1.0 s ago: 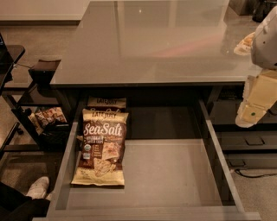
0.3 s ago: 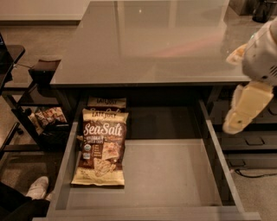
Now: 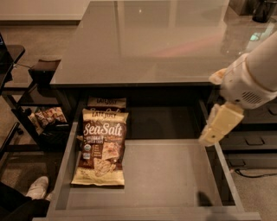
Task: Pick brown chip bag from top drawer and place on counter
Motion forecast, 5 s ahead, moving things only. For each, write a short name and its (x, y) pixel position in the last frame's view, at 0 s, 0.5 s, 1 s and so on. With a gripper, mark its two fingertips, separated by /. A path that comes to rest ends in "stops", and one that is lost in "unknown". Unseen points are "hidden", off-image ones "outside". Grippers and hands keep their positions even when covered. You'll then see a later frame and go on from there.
robot gripper: (204, 143)/(211, 80) (184, 144)/(193, 84) (176, 146)/(188, 86) (152, 156)/(168, 101) (148, 154)/(164, 101) (134, 158)/(149, 108) (122, 161)/(137, 112) (111, 163)/(127, 115) (100, 166)/(116, 118) (96, 170)/(111, 122) (95, 168)/(109, 125)

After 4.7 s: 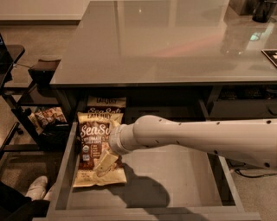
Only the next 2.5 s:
brown Late July chip bag: (100, 149) (100, 149) (99, 149) (99, 148) (95, 147) (114, 132)
robot gripper: (96, 170)/(111, 122) (95, 167)/(108, 127) (94, 164)/(106, 130) (94, 163)/(105, 131) (90, 148)/(98, 130) (111, 128)/(115, 117)

